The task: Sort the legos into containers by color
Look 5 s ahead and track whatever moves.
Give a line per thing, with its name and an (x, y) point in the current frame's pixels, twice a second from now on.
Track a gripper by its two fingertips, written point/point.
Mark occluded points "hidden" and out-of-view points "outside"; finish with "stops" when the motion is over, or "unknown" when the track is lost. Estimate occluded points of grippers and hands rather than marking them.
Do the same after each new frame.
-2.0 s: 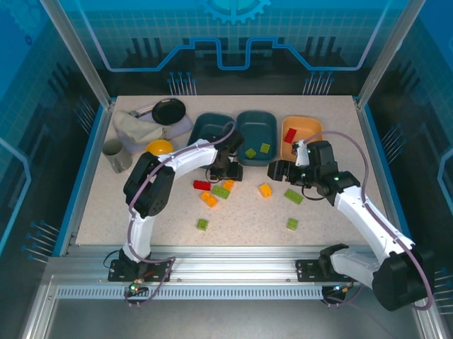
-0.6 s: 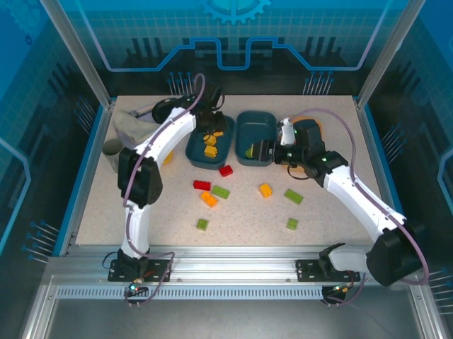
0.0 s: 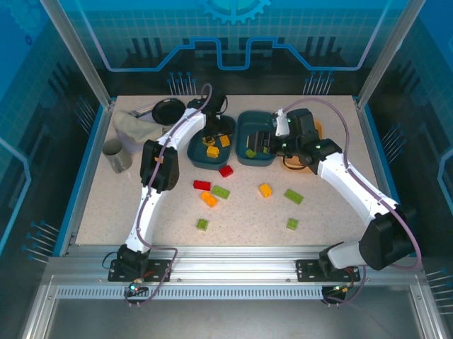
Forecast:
long red lego brick: (202, 185) (202, 185) (202, 185) (202, 185) hidden hidden (309, 139) (312, 143) stops
robot's left gripper: (215, 139)/(229, 135) (196, 133)/(213, 125) (156, 195)/(171, 179) (150, 204)/(164, 187) (150, 204)/(164, 188) (177, 186)/(193, 174) (225, 154)/(242, 147) (249, 159)/(267, 156) (228, 181)/(246, 175) (217, 195)/(230, 181) (220, 200)/(230, 188)
robot's right gripper: (249, 142)/(264, 144) (223, 178)/(238, 170) (196, 192)/(208, 179) (196, 190)/(205, 180) (200, 187)/(203, 183) (231, 140)/(237, 137) (304, 136)/(310, 136) (303, 137)/(314, 137) (284, 128)/(300, 128) (258, 184)/(272, 179) (257, 185)/(272, 179)

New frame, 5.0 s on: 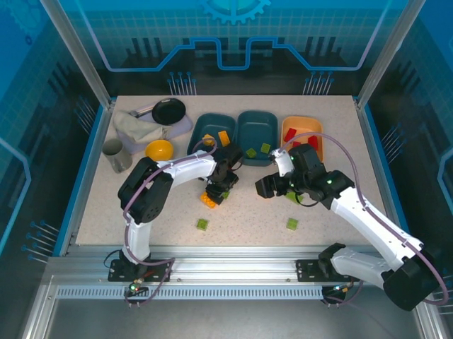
long green lego brick: (220, 191) (221, 192) (222, 187) (238, 158) (250, 139) (253, 135) stops
robot's left gripper: (220, 200)/(230, 188) (219, 199)/(226, 190) (220, 196)/(225, 191) (234, 158)/(240, 153) (249, 138)/(255, 135) (248, 136)/(261, 129) (228, 133)/(245, 123) (180, 180)/(199, 169) (166, 189)/(185, 177) (164, 190)/(183, 178) (178, 184)/(197, 175)
robot's right gripper: (257, 185)/(272, 179) (258, 185)/(272, 179) (261, 182)/(275, 177) (277, 147)/(293, 149) (283, 129)/(298, 136) (284, 136)/(299, 142) (262, 160)/(279, 158) (227, 189)/(248, 178) (220, 182)/(237, 171) (222, 176)/(231, 170) (232, 174)/(242, 168)

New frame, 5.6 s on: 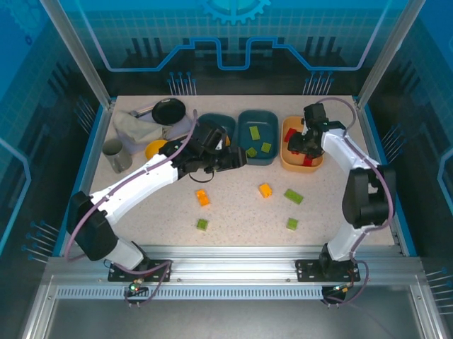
small orange lego brick: (265, 190) (265, 190) (265, 190) (265, 190) (264, 190) (255, 184) (228, 165) (200, 146) (200, 148) (200, 150) hidden
robot's left gripper: (224, 164)/(243, 160) (227, 164)/(246, 161) (233, 162)/(252, 158) (250, 185)/(269, 178) (258, 197)/(271, 192) (255, 186)/(262, 183) (204, 149)/(211, 146) (197, 149)/(204, 148) (197, 150)/(213, 148) (184, 155)/(203, 148) (206, 181)/(226, 176)
robot's right gripper: (293, 148)/(303, 150) (289, 153)/(299, 157) (286, 146)/(303, 151) (282, 175)/(302, 176) (287, 193)/(307, 193) (285, 193)/(305, 192) (266, 177)/(284, 175) (260, 173)/(279, 170) (266, 171)/(286, 169) (254, 187)/(273, 180) (288, 186)/(312, 190)

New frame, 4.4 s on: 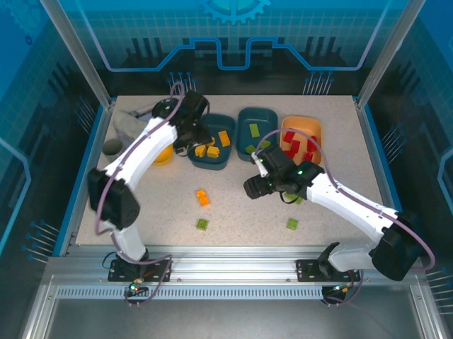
long green lego brick: (294, 196) (294, 196) (293, 197) (288, 200) (285, 201) (278, 182) (261, 148) (249, 135) (246, 139) stops
long orange lego brick: (202, 197) (202, 197) (202, 197) (202, 197) (202, 197) (202, 197) (202, 197) (202, 197) (202, 197) (202, 197) (205, 173)
robot's left gripper: (186, 148)/(205, 142) (204, 182)/(223, 177) (208, 180)/(227, 175) (209, 179)/(228, 174) (216, 180)/(234, 174) (213, 184)/(229, 175) (203, 163)/(220, 153) (200, 170)/(218, 161) (193, 191)/(211, 184) (197, 201)/(207, 196) (201, 180)/(208, 177)
robot's right gripper: (250, 187)/(268, 178) (288, 183)/(311, 188) (280, 190)/(302, 192) (275, 200)/(291, 201) (280, 203)/(292, 204) (278, 197)/(285, 198) (252, 138)/(259, 138) (244, 136)/(254, 138) (246, 131)/(259, 133) (242, 173)/(256, 171) (237, 169)/(250, 167)

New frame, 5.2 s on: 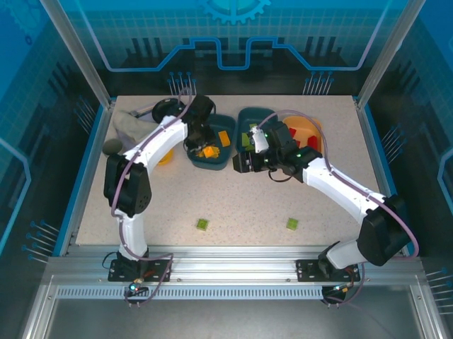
long orange lego brick: (207, 150) (213, 129) (209, 129) stops
small green lego brick: (292, 224) (292, 224) (292, 224) (292, 224) (292, 224) (292, 224) (280, 186) hidden hidden (267, 133) (267, 133)
robot's left gripper: (203, 149)/(210, 146) (208, 128)/(215, 124) (204, 127)/(217, 118) (211, 145)/(228, 137) (211, 188)/(228, 184) (212, 186)/(229, 183) (205, 179)/(223, 175) (196, 173)/(215, 169) (191, 173)/(209, 167) (200, 168)/(217, 161) (180, 169)/(195, 158)
robot's right gripper: (234, 163)/(246, 161) (230, 156)/(242, 154) (238, 161)/(251, 160) (271, 179)/(292, 182) (287, 215)/(304, 223) (287, 223)/(297, 227) (275, 185)/(281, 186) (256, 132)/(261, 132) (259, 126)/(265, 127) (259, 129)/(272, 130) (217, 149)/(233, 143)

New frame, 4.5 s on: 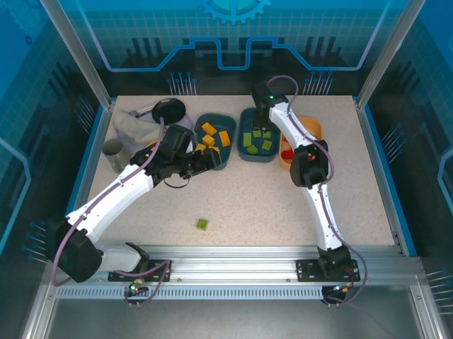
small green lego brick: (202, 224) (202, 224) (202, 224) hidden hidden hidden hidden hidden (267, 122) stops
robot's left gripper: (200, 168)/(217, 161) (180, 169)/(196, 157) (141, 210)/(158, 196) (136, 217)/(153, 202) (138, 214)/(155, 199) (162, 195)/(178, 182) (191, 166)/(206, 154) (206, 151)/(221, 140) (209, 146)/(224, 135) (186, 136)/(208, 125) (132, 178)/(160, 174)
robot's right gripper: (259, 129)/(272, 130) (219, 147)/(234, 142) (198, 228)/(209, 211) (201, 233)/(209, 219) (203, 226)/(206, 219) (223, 169)/(230, 166) (245, 124)/(251, 126) (259, 117)/(265, 120) (257, 116)/(269, 121) (272, 105)/(298, 112) (303, 172)/(330, 172)

